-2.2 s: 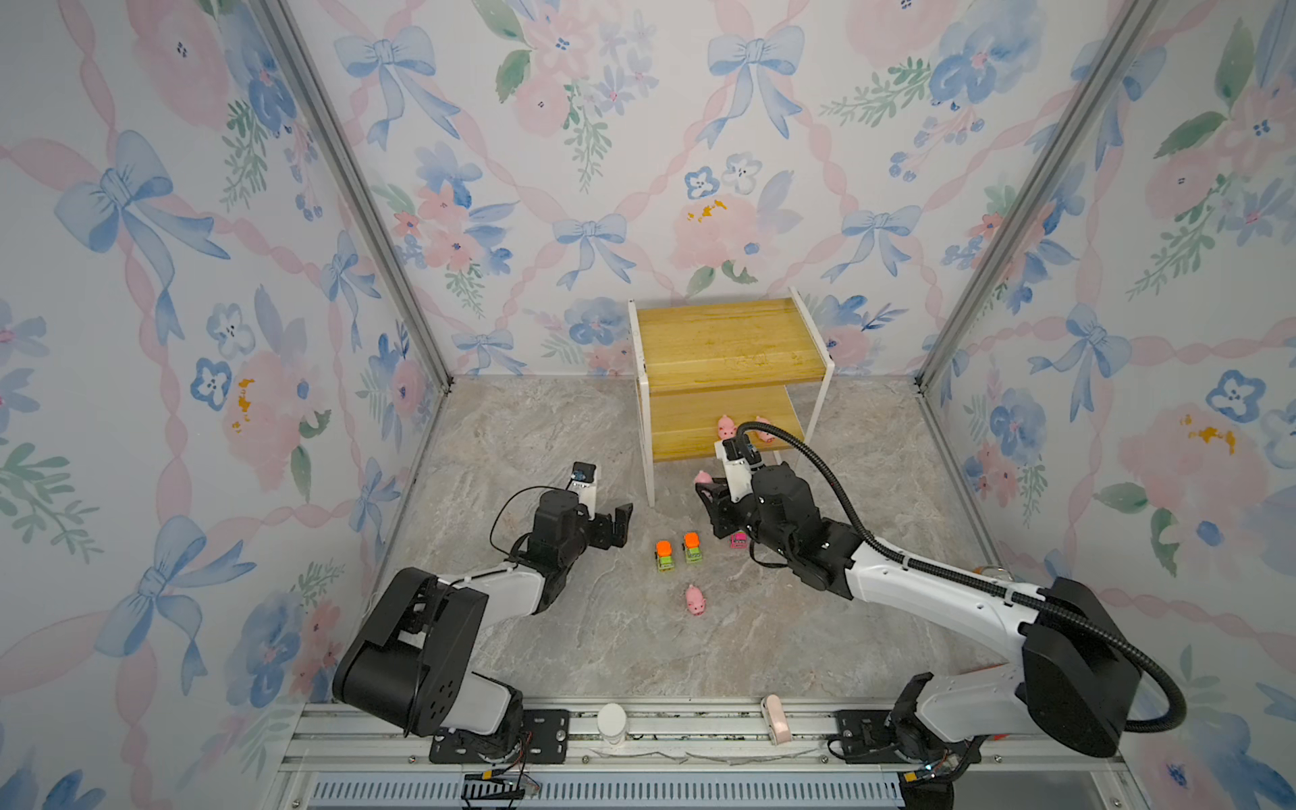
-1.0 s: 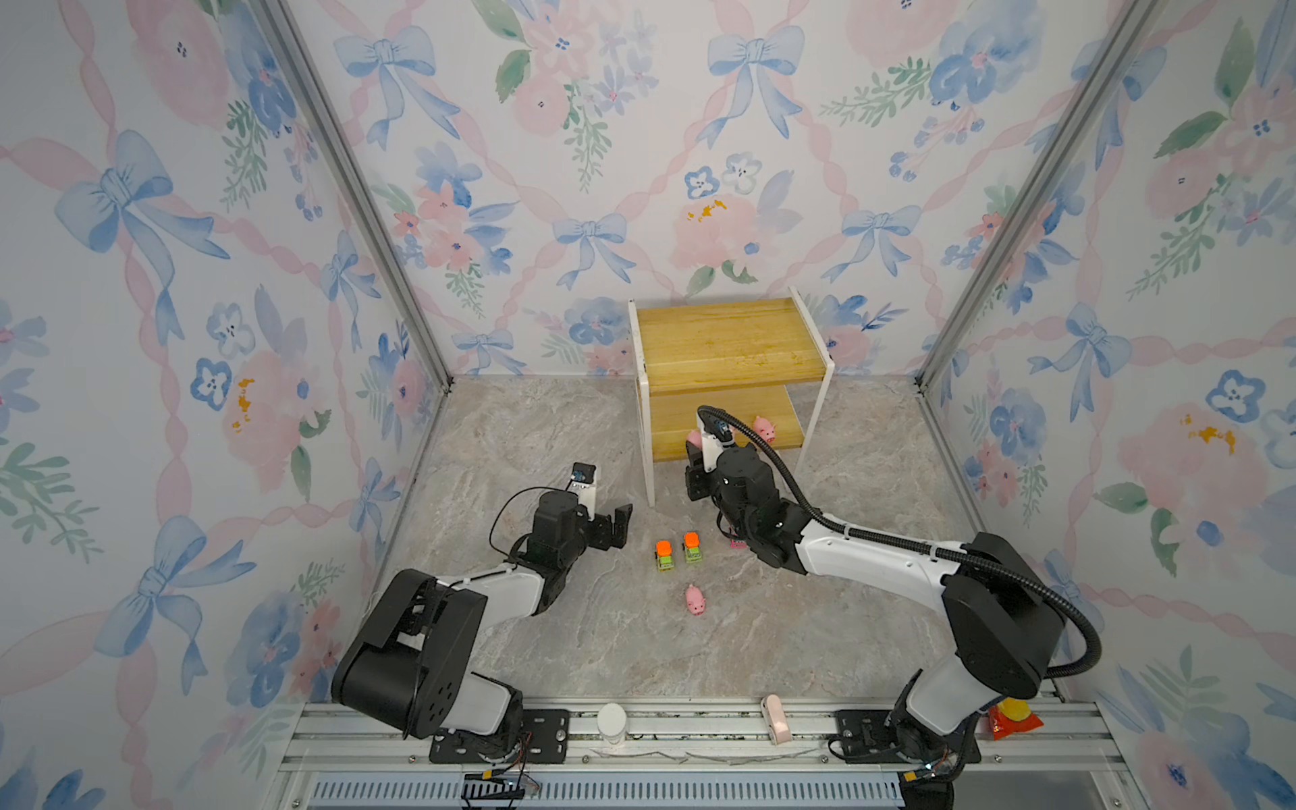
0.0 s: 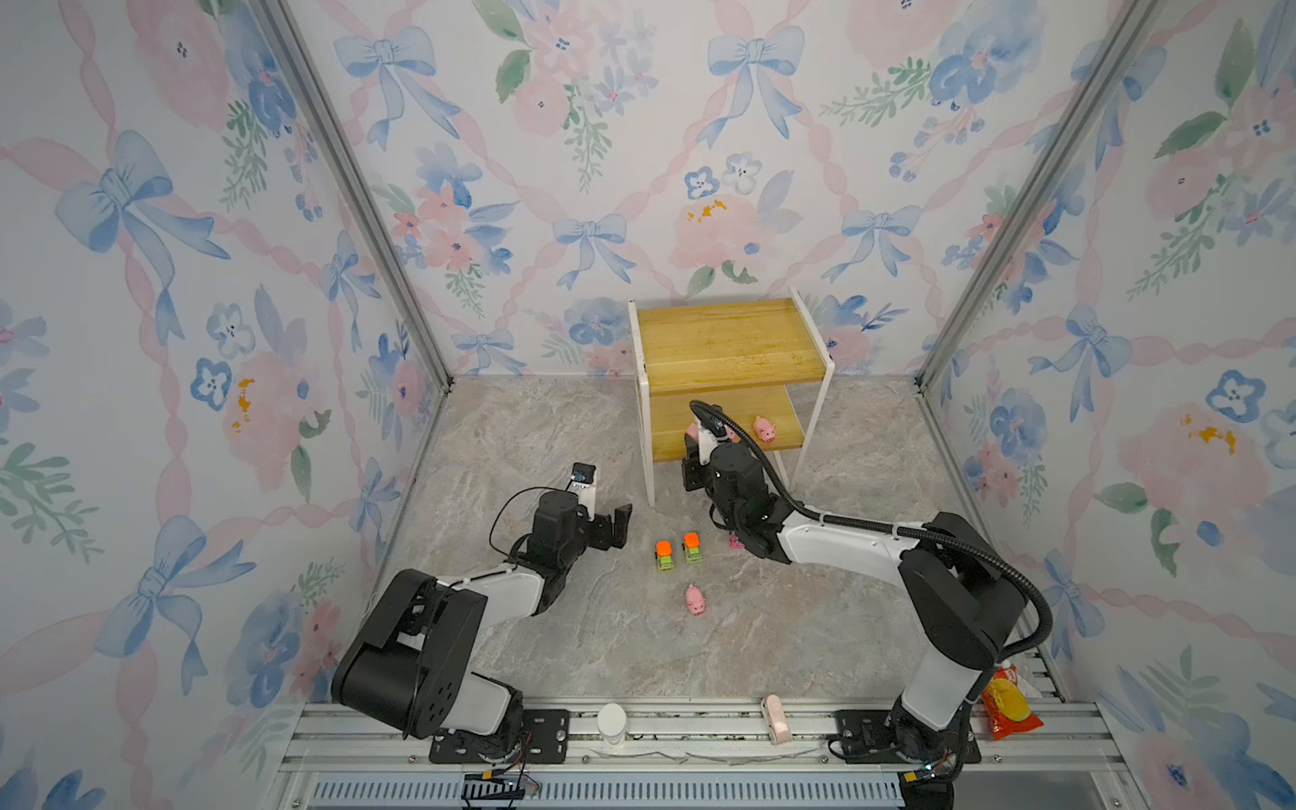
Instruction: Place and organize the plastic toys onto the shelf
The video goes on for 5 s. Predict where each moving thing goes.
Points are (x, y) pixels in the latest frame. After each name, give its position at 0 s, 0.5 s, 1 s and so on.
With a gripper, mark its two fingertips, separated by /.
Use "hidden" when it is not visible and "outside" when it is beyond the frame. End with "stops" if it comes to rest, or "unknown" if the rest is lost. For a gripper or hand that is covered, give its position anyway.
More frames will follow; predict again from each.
robot's right gripper: (687, 435)/(700, 432) (686, 428)/(699, 425) (685, 429)/(701, 425) (681, 431)/(704, 425) (693, 440)/(722, 432) (690, 501)/(716, 485) (685, 618)/(709, 596) (677, 619)/(700, 600) (682, 605)/(699, 593) stops

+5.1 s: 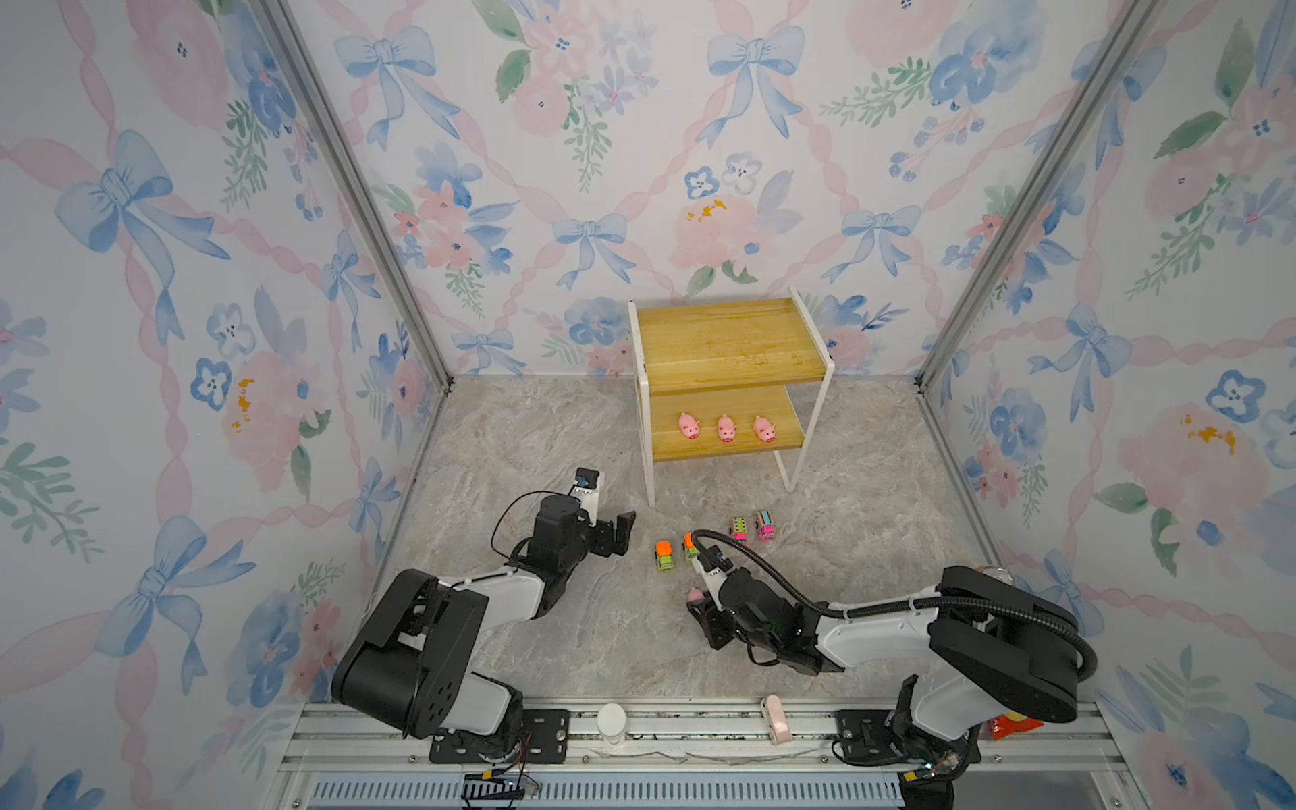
pink toy pig: (697, 599) (699, 563) (705, 492) (686, 467) (677, 451) (672, 443) (669, 440) stops
robot's right gripper: (689, 606)/(700, 599) (690, 572)/(701, 563) (695, 492)/(708, 484) (675, 470)/(688, 463) (666, 457)/(680, 450) (660, 449)/(674, 443) (658, 446)/(672, 440) (654, 444)/(669, 438) (655, 439)/(670, 433) stops

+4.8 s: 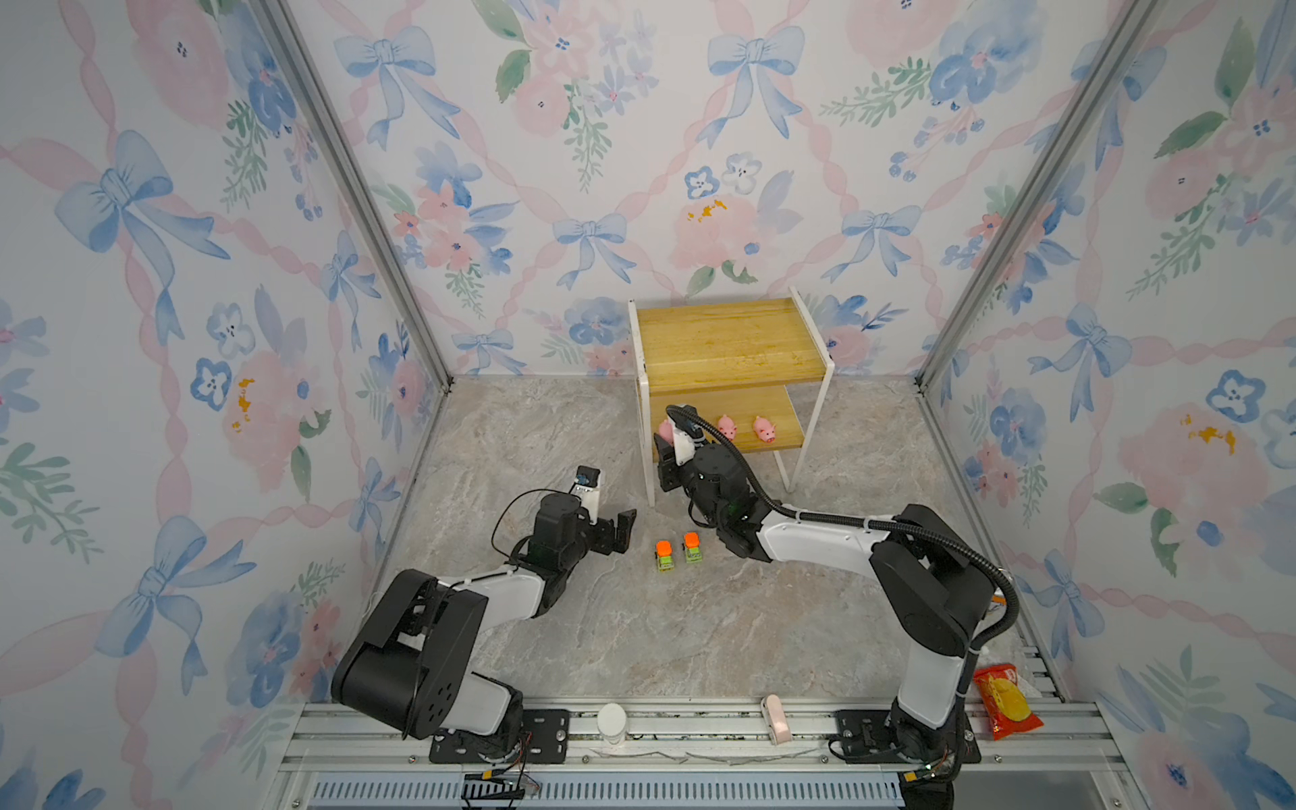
robot's right gripper: (656, 435)/(672, 429) (652, 437)/(670, 430) (651, 437)/(675, 428) (651, 438)/(678, 429) (655, 443)/(685, 433) (658, 454)/(688, 442) (697, 480)/(728, 468) (745, 534)/(776, 529) (761, 539)/(793, 538) (778, 543)/(812, 541) (791, 547)/(826, 545)

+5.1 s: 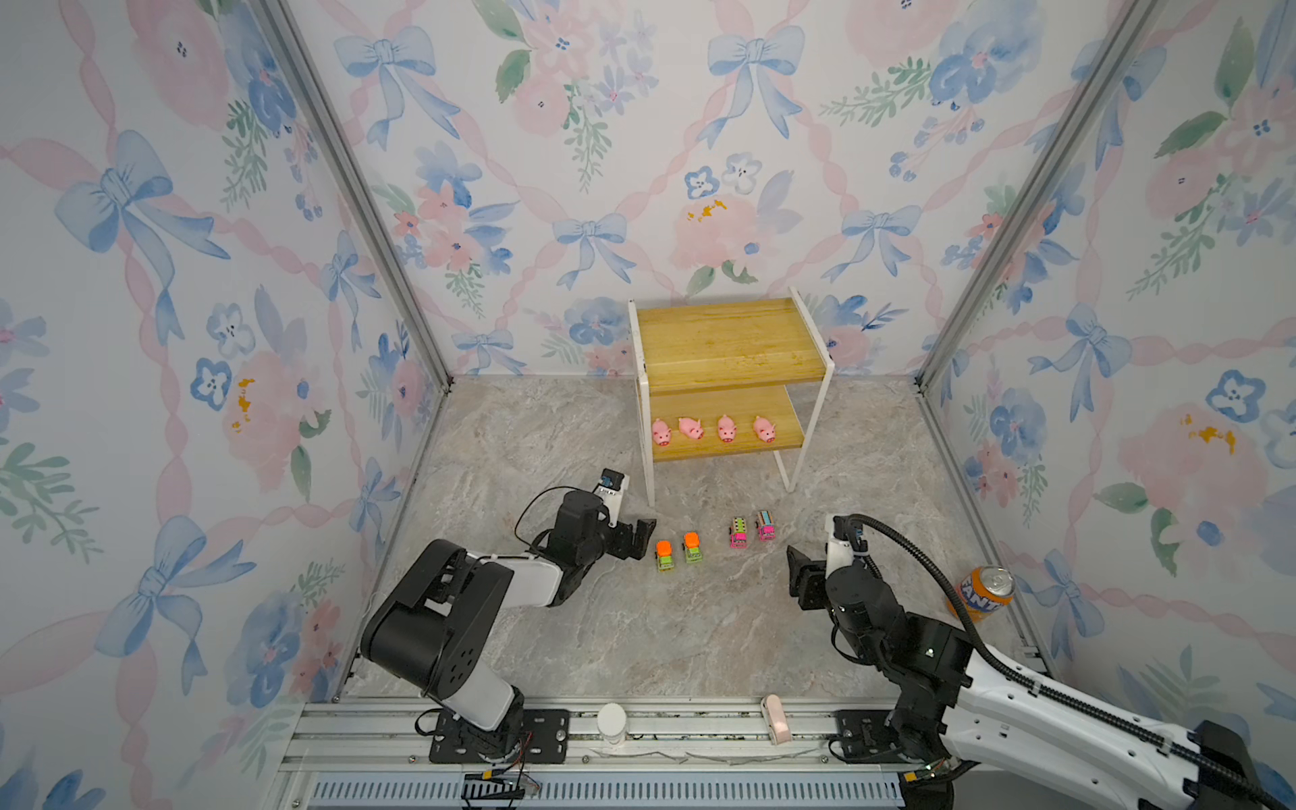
pink and blue toy truck: (765, 524) (765, 524) (765, 524) (765, 524) (765, 525) (763, 526) (762, 526) (765, 525) (775, 512) (796, 464) (822, 361)
robot's right gripper: (788, 550)/(823, 547) (780, 555)/(816, 552) (780, 559)/(815, 557) (762, 543)/(794, 541) (747, 534)/(776, 531) (744, 527)/(767, 525) (749, 528)/(764, 526) (754, 528)/(765, 526) (767, 520)/(778, 518) (779, 473)/(792, 470) (819, 353)/(833, 352)

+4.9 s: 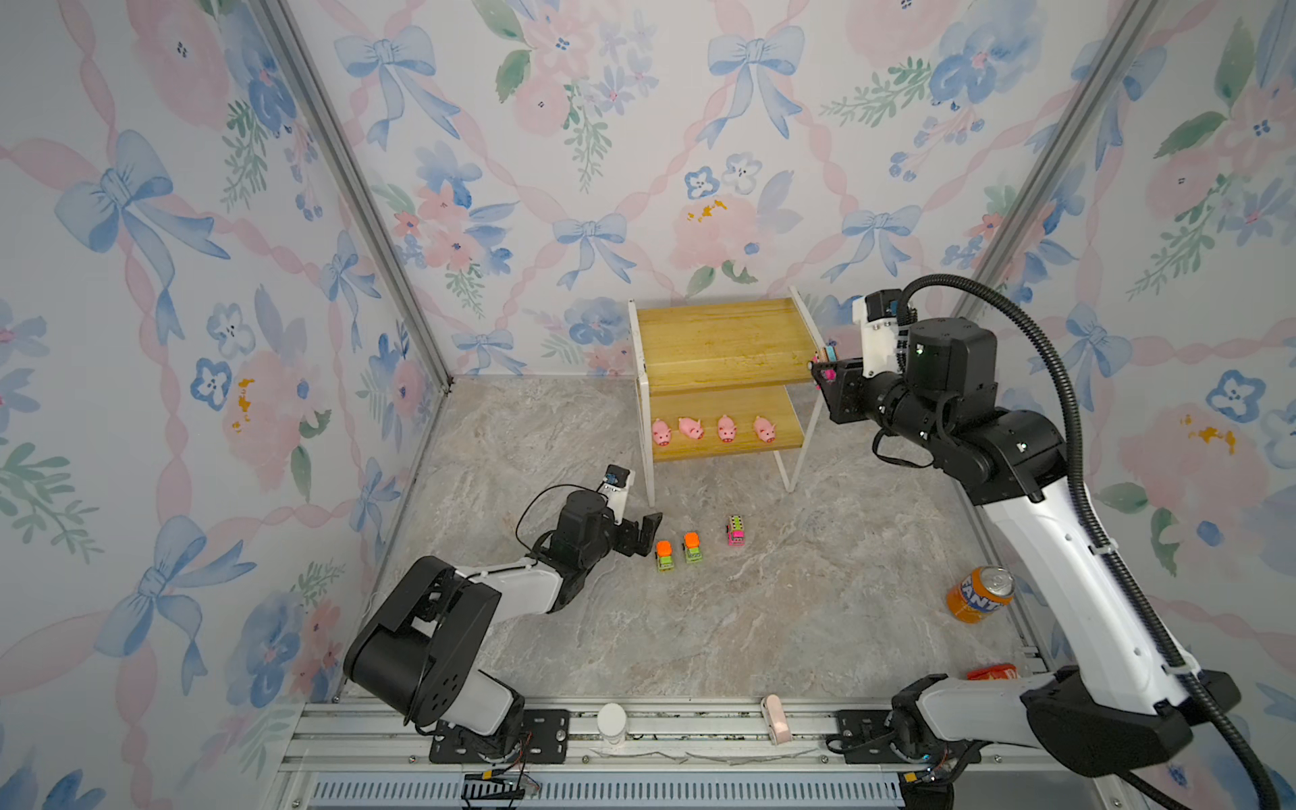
pink and blue toy truck: (828, 367) (798, 339) (781, 334) stops
robot's right gripper: (815, 369)/(829, 367) (791, 327)/(804, 326) (773, 335)/(786, 333) (766, 337)/(784, 334) (761, 338)/(790, 332) (794, 414)/(833, 402) (755, 556)/(789, 548) (725, 547)/(756, 542) (720, 540)/(748, 536) (721, 532)/(737, 530) (724, 532)/(735, 530)

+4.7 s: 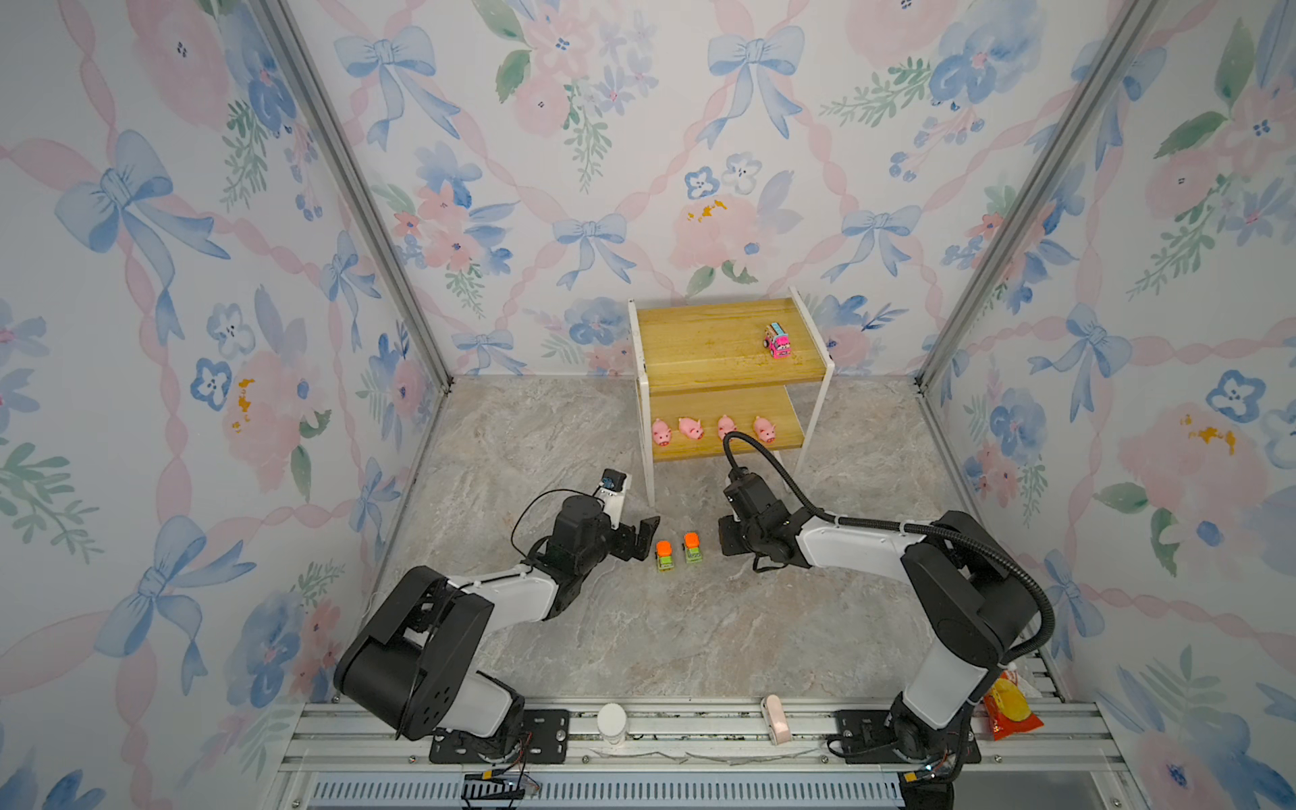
robot's right gripper: (723, 531)/(734, 530) (714, 511)/(725, 508) (753, 361)/(766, 358) (733, 347)/(745, 345) (751, 338)/(764, 337) (741, 342)/(755, 340) (736, 343)/(760, 339) (766, 347)/(802, 340) (747, 528)/(779, 518) (693, 562)/(723, 552) (677, 558)/(704, 550)

